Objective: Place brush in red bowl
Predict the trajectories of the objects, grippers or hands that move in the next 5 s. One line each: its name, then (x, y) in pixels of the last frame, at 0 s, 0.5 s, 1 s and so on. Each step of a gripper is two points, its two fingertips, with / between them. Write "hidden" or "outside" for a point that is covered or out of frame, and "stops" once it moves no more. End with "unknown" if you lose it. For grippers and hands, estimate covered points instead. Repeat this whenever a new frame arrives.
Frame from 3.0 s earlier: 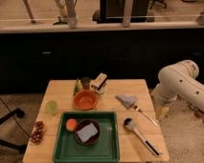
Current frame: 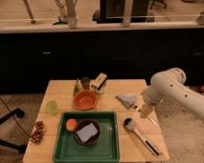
robot gripper: (142, 117)/(141, 94) (140, 118)/(139, 94) (145, 127)/(145, 102) (149, 134)/(150, 108) (153, 141)/(155, 114) (151, 142)/(154, 116) (150, 142)/(153, 117) (149, 143)/(152, 119) (148, 144)/(152, 121) (146, 144)/(151, 122) (145, 145)/(150, 124)

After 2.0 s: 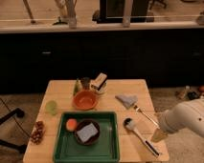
robot gripper: (153, 141)/(155, 114) (151, 142)/(154, 116) (150, 142)/(153, 117) (149, 143)/(152, 119) (148, 144)/(152, 121) (146, 144)/(151, 122) (145, 145)/(150, 124) (144, 145)/(149, 126) (143, 146)/(148, 127) (141, 146)/(147, 129) (140, 147)/(147, 131)

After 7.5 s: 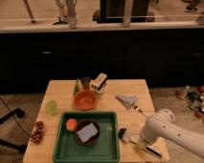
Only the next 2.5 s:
white and black dish brush: (139, 144) (138, 140) (138, 136) (137, 133) (137, 129) (136, 126)
robot gripper: (137, 148)/(141, 142) (137, 144)/(140, 139) (137, 140)/(140, 135) (136, 136)/(139, 131) (136, 132)/(139, 128) (135, 128)/(138, 124)

